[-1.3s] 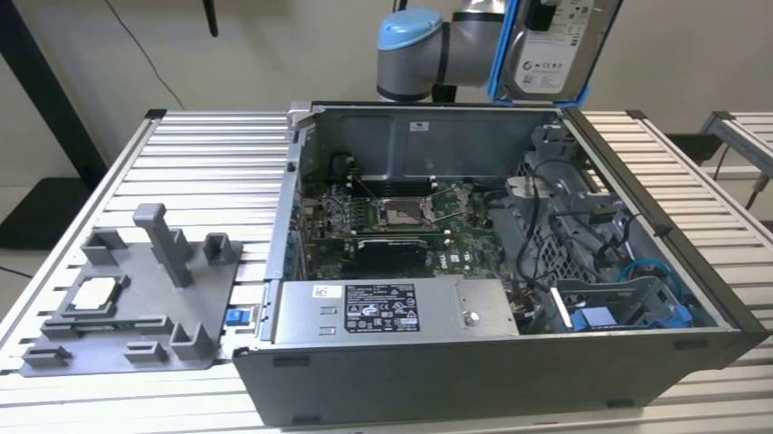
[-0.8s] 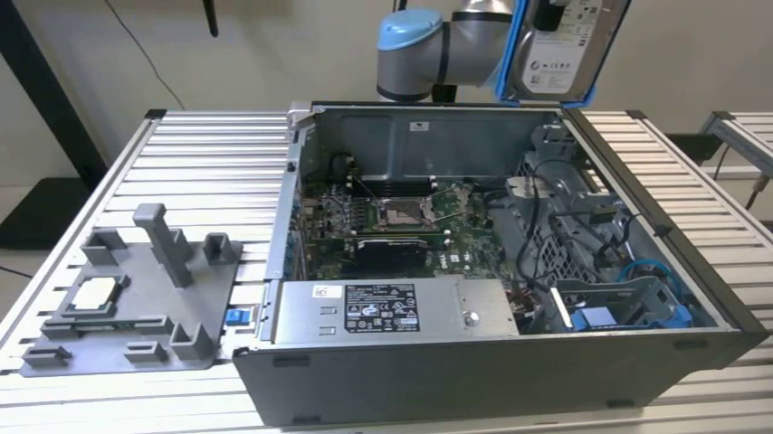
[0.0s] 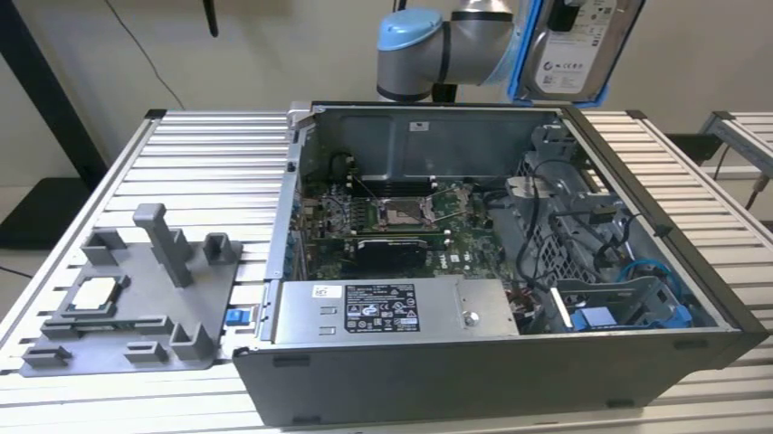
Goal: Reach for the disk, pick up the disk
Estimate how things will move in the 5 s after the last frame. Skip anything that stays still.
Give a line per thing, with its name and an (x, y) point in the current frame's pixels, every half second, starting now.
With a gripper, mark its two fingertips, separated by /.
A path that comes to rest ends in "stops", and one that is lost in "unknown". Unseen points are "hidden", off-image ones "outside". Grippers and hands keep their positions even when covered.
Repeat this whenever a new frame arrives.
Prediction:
hard disk in blue caddy: (576, 41) (577, 42) (578, 42) (579, 43) (580, 44) (582, 45) (584, 47) (586, 48) (588, 49) (592, 52) (596, 54)
gripper: (562, 22)/(562, 22) (564, 22)/(564, 22) (565, 23)/(565, 23) (566, 23)/(566, 23) (567, 24)/(567, 24) (568, 25)/(568, 25) (568, 25)/(568, 25) (570, 27)/(570, 27) (573, 30)/(573, 30) (576, 33)/(576, 33) (579, 35)/(579, 35)

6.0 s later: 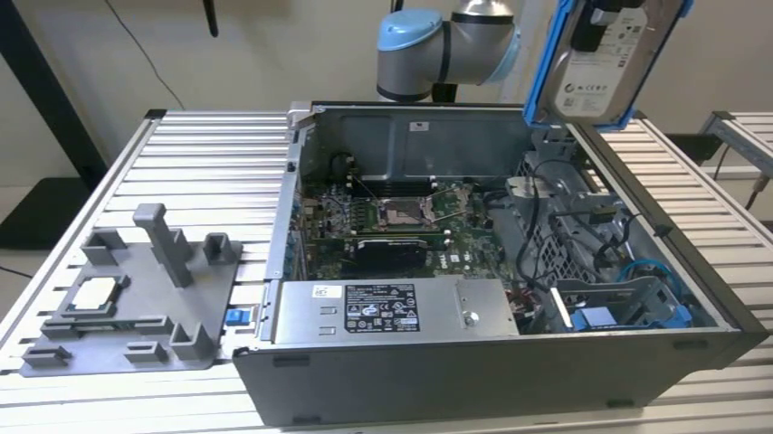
hard disk in blue caddy: (604, 58) (611, 61) (617, 64) (624, 68) (631, 72) (638, 77) (645, 83) (652, 89) (659, 95) (665, 101) (672, 107)
gripper: (587, 42)/(587, 42) (591, 46)/(591, 46) (597, 50)/(597, 50) (603, 55)/(603, 55) (608, 60)/(608, 60) (614, 65)/(614, 65) (621, 71)/(621, 71) (629, 78)/(629, 78) (638, 86)/(638, 86) (645, 93)/(645, 93) (652, 101)/(652, 101)

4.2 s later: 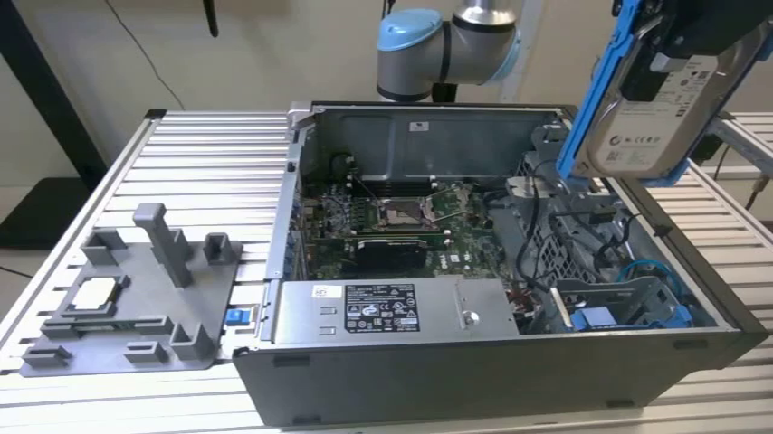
hard disk in blue caddy: (662, 98) (668, 104) (674, 110) (680, 116) (682, 120) (682, 122) (682, 122) (686, 127) (688, 133) (689, 137) (691, 140)
gripper: (641, 89)/(641, 89) (648, 96)/(648, 96) (655, 104)/(655, 104) (659, 111)/(659, 111) (661, 116)/(661, 116) (661, 116)/(661, 116) (662, 117)/(662, 117) (664, 122)/(664, 122) (666, 127)/(666, 127) stops

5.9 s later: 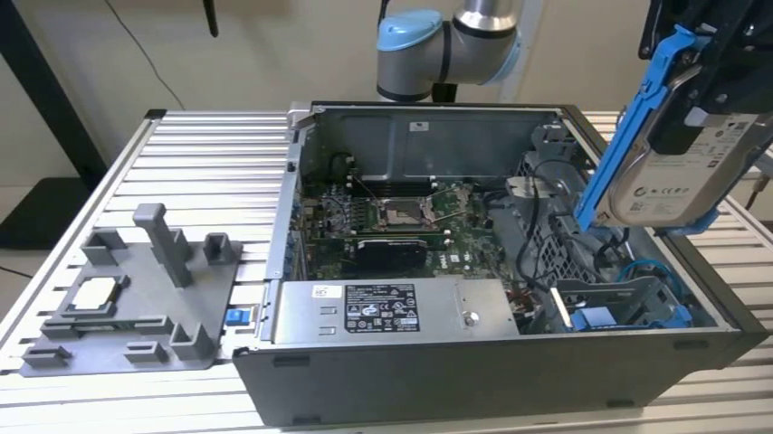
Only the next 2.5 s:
hard disk in blue caddy: (693, 146) (697, 159) (701, 172) (705, 185) (706, 194) (702, 198)
gripper: (671, 140)/(671, 140) (677, 152)/(677, 152) (682, 167)/(682, 167) (689, 182)/(689, 182) (688, 192)/(688, 192) (685, 196)/(685, 196)

